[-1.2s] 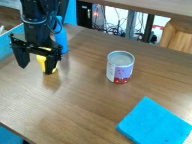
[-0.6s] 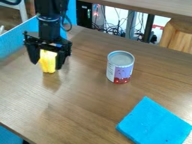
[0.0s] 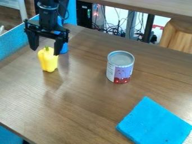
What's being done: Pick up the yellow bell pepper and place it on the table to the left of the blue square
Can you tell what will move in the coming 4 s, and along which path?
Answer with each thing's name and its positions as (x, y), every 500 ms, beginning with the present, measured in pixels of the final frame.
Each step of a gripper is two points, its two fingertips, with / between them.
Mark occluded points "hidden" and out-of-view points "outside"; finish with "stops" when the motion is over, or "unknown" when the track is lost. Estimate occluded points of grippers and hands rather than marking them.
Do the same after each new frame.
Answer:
yellow bell pepper: (48, 60) (48, 58) (47, 52) (45, 46) (72, 46) (99, 67) (98, 84) (91, 97) (87, 105)
black robot gripper: (34, 50)/(56, 55) (29, 47)/(49, 53) (33, 43)/(46, 46) (36, 38)/(42, 40) (63, 39)/(68, 40) (91, 59)/(96, 60) (90, 76)/(97, 79) (82, 89)/(93, 94) (78, 97)/(91, 103)

